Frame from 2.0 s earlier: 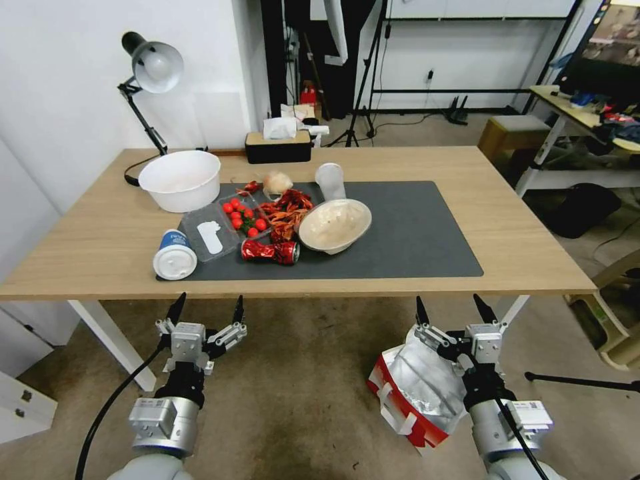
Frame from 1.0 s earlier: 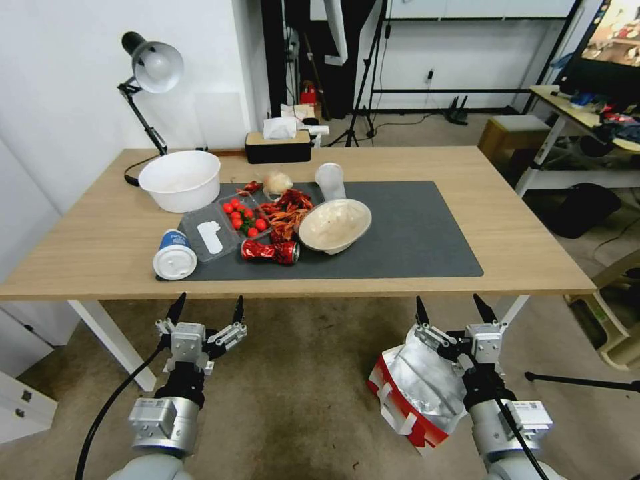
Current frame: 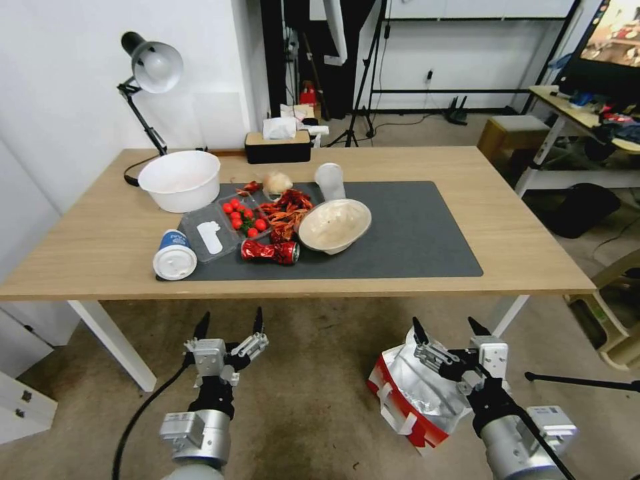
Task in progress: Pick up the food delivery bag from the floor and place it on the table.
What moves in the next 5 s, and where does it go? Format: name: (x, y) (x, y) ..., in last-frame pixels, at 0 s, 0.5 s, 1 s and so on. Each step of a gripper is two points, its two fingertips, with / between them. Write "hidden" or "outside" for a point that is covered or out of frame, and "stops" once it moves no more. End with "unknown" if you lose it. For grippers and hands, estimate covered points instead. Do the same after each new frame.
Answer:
red and white food delivery bag: (422, 388) (422, 388) (422, 388) (425, 386) (428, 384) (430, 382) (432, 379) (434, 377) (436, 375) (438, 373) (440, 371)
robot's left gripper: (211, 312)/(261, 308) (195, 310)/(247, 301) (188, 307)/(239, 296) (188, 307)/(240, 296) (188, 309)/(240, 298) (189, 312)/(241, 302) (190, 313)/(243, 303) (190, 313)/(243, 304) (193, 317)/(246, 308) stops
robot's right gripper: (469, 318)/(416, 319) (468, 308)/(415, 310) (466, 311)/(413, 313) (463, 315)/(411, 317) (462, 315)/(410, 317) (460, 317)/(409, 319) (459, 318)/(407, 321) (457, 320)/(406, 323) (455, 323)/(405, 327) stops

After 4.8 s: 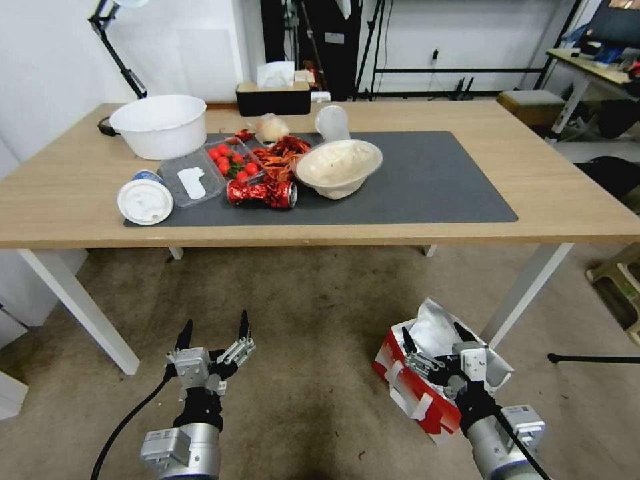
red and white food delivery bag: (439, 372) (442, 368) (444, 365) (446, 362) (449, 359) (452, 357) (454, 354) (457, 351) (459, 348) (462, 345) (463, 343)

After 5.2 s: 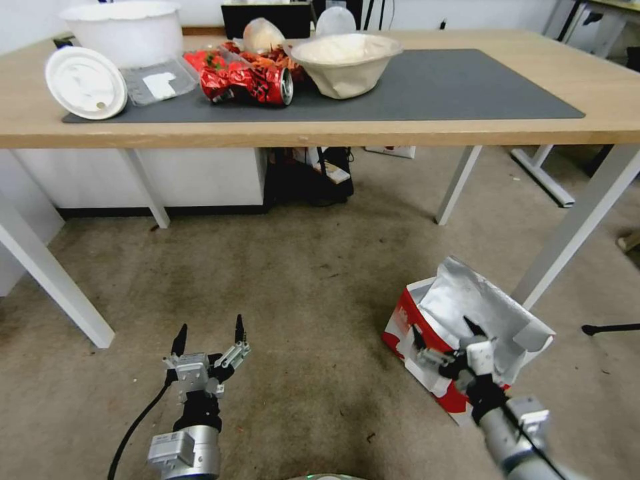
red and white food delivery bag: (463, 343) (463, 343) (463, 343) (463, 343) (463, 343) (464, 345) (460, 342) (433, 339) (405, 365) (390, 380) (385, 387)
robot's left gripper: (188, 325)/(240, 316) (189, 324)/(243, 319) (187, 328)/(240, 321) (186, 333)/(237, 325) (185, 335)/(236, 325) (185, 336)/(236, 326) (182, 332)/(234, 320) (173, 327)/(225, 313) (168, 322)/(220, 307) stops
robot's right gripper: (465, 315)/(415, 324) (501, 247)/(460, 265) (478, 247)/(450, 266) (464, 255)/(441, 276) (457, 273)/(444, 285) (455, 282)/(454, 282) (438, 278)/(438, 278) (426, 269)/(426, 269) (402, 283)/(402, 283) (393, 300)/(394, 300) (392, 303)/(392, 303)

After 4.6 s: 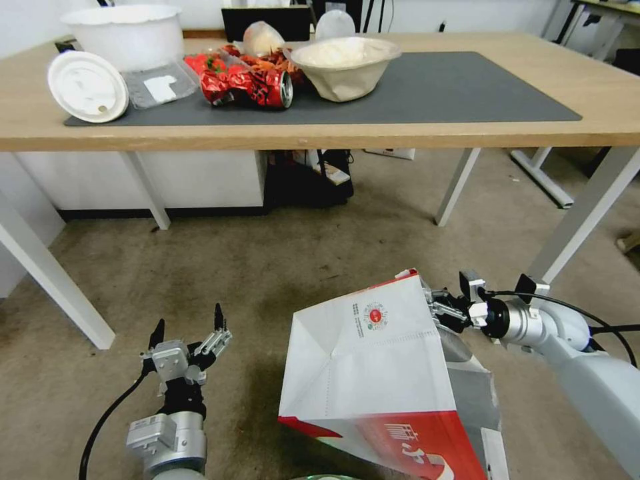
red and white food delivery bag: (387, 383) (384, 388) (382, 392) (382, 394) (386, 394) stops

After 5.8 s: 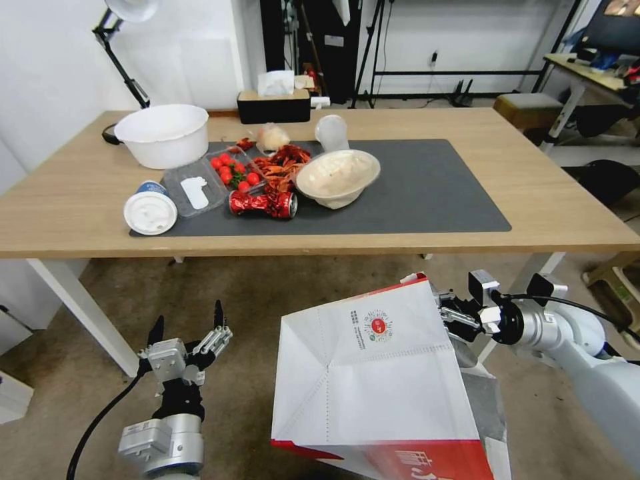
red and white food delivery bag: (387, 399) (387, 399) (388, 400) (388, 400) (388, 401) (389, 401) (390, 401) (390, 402) (395, 392) (419, 290) (442, 185)
robot's right gripper: (396, 307)/(397, 307) (397, 306)/(397, 306) (398, 307)/(398, 307) (398, 307)/(398, 307) (399, 308)/(399, 308) (399, 308)/(399, 308) (399, 308)/(399, 308) (400, 310)/(401, 310) (409, 299)/(409, 299) (473, 179)/(473, 179) (514, 69)/(514, 69)

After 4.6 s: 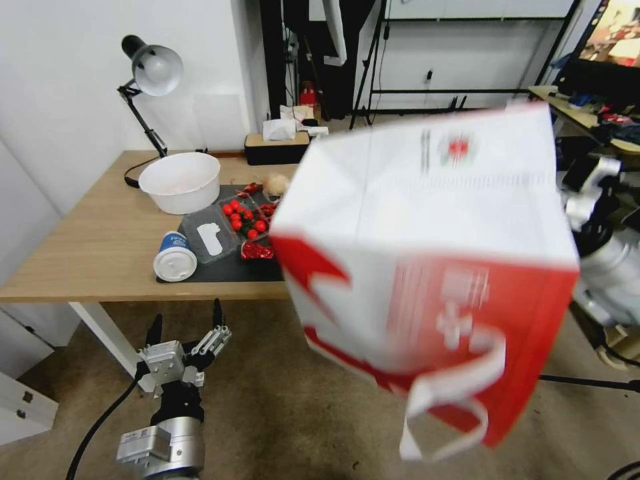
red and white food delivery bag: (425, 266) (446, 165) (470, 166) (473, 184) (474, 186) (475, 183) (468, 176) (451, 171) (443, 168) stops
robot's right gripper: (482, 132)/(482, 132) (522, 66)/(522, 66) (534, 79)/(534, 78) (532, 110)/(532, 109) (534, 114)/(534, 114) (536, 121)/(536, 120) (545, 125)/(534, 114) (550, 126)/(523, 105) (542, 134)/(510, 117) (529, 168)/(482, 173) (513, 234)/(465, 239)

